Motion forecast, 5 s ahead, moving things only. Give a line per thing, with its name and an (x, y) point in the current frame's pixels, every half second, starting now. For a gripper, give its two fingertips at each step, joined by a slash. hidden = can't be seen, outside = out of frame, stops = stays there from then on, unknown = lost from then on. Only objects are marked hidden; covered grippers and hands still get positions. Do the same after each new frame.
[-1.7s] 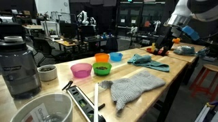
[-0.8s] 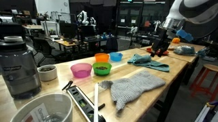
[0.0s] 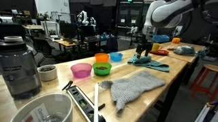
teal towel: (147, 63) (147, 63) (147, 63) (147, 62) (147, 61) (146, 59) (146, 57) (146, 58) (147, 60) stops
gripper: (145, 57)/(139, 59) (141, 58)/(134, 62) (138, 60)/(135, 63) (137, 59)/(137, 59) (143, 49)/(142, 50) (146, 40)/(146, 40) (147, 36)/(147, 36) (145, 35)/(145, 35) (144, 34)/(142, 33) (145, 31)/(140, 29) (141, 30)/(134, 28)

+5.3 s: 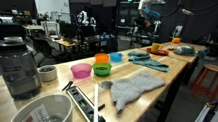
gripper: (140, 34)/(133, 33) (142, 49)/(134, 50) (144, 60)/(136, 62) (143, 60)/(135, 62) (142, 59)/(134, 62) (141, 61)/(133, 64) (138, 63)/(134, 64) (136, 63)/(136, 63) (140, 59)/(140, 59) (148, 53)/(148, 53) (158, 46)/(158, 46)

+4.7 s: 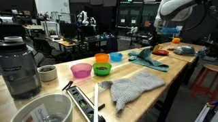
teal towel: (147, 60) (150, 58) (153, 56) (153, 56) (154, 56) (154, 56) (154, 56) (154, 57) stops
gripper: (151, 51)/(151, 51) (161, 43)/(161, 43) (164, 38)/(164, 38) (165, 37)/(165, 37) (165, 36)/(165, 36) (165, 36)/(165, 36) (165, 38)/(165, 38) (167, 40)/(166, 40) (168, 44)/(168, 44) stops

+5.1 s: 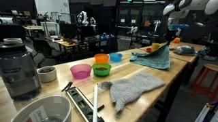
gripper: (168, 45)/(168, 45) (168, 45)/(168, 45) (168, 45)/(168, 45) (168, 45)/(168, 45) (170, 46)/(166, 46) (172, 45)/(163, 45) (167, 48)/(159, 48) (160, 49)/(153, 50) (154, 53)/(148, 54) (148, 53)/(143, 54) (147, 53)/(142, 53)

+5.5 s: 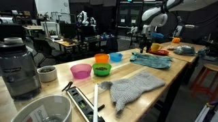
gripper: (147, 53)/(142, 53) (146, 53)/(141, 54) (139, 53)/(133, 53) (138, 52)/(132, 54) (138, 53)/(133, 55) (136, 54)/(135, 54) (135, 52)/(135, 52) (137, 48)/(136, 48) stops

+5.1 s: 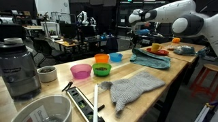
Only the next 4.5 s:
gripper: (135, 47)/(135, 47) (135, 48)/(134, 48) (137, 48)/(135, 49) (139, 47)/(134, 49) (139, 47)/(133, 49) (141, 49)/(134, 49) (141, 54)/(133, 53) (138, 60)/(130, 59) (135, 61)/(127, 60) (136, 60)/(127, 59)

